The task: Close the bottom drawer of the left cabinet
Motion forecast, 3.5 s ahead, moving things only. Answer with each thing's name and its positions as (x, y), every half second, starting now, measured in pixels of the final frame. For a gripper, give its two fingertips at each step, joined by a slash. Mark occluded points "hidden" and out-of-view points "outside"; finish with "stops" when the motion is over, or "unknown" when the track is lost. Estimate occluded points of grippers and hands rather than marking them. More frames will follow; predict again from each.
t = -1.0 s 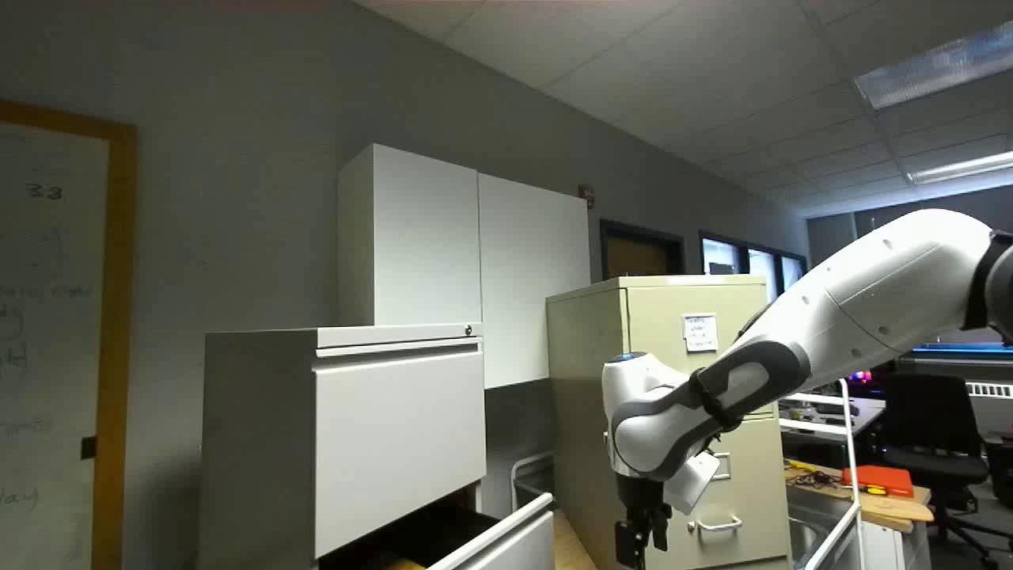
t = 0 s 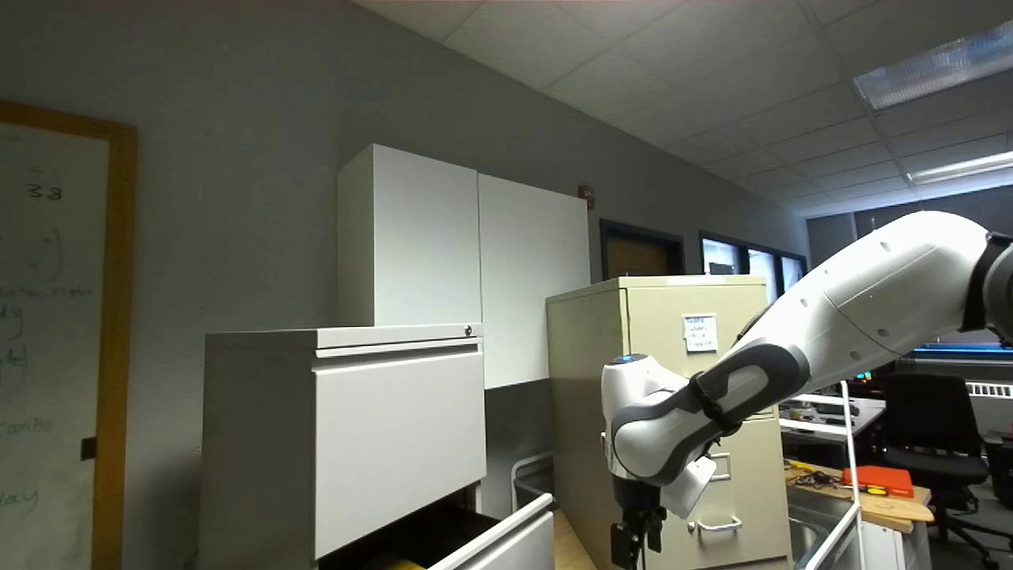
light gray cabinet drawer: (472, 540) (472, 540) (472, 540) (472, 540) (468, 540) (452, 540) (437, 541) (431, 540)
gripper: (655, 550)/outside (619, 562)/outside (576, 560)/(575, 561) (529, 568)/(529, 568) outside outside (420, 553)/(420, 553) (385, 548)/(385, 548)

